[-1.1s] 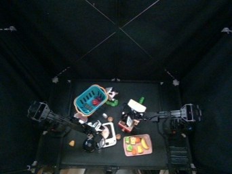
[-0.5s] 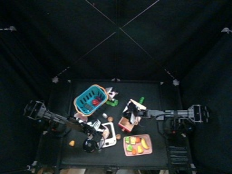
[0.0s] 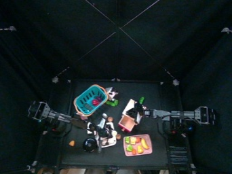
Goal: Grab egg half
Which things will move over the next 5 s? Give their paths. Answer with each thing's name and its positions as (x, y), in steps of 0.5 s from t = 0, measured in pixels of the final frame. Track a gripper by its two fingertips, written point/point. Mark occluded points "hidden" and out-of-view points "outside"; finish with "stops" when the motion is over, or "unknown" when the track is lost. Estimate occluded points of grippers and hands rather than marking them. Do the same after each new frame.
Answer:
brown egg half: (118, 137) (119, 145) (119, 147) (119, 146) (119, 145) (118, 144) (117, 145) (117, 150) (118, 156) (121, 157) (123, 157)
robot's left gripper: (113, 130)/(110, 137) (121, 124)/(119, 131) (121, 122)/(119, 129) (118, 127)/(116, 135) (119, 134)/(116, 141) (120, 134)/(117, 141) (122, 133)/(118, 141) (122, 131)/(119, 139) (123, 130)/(120, 138) stops

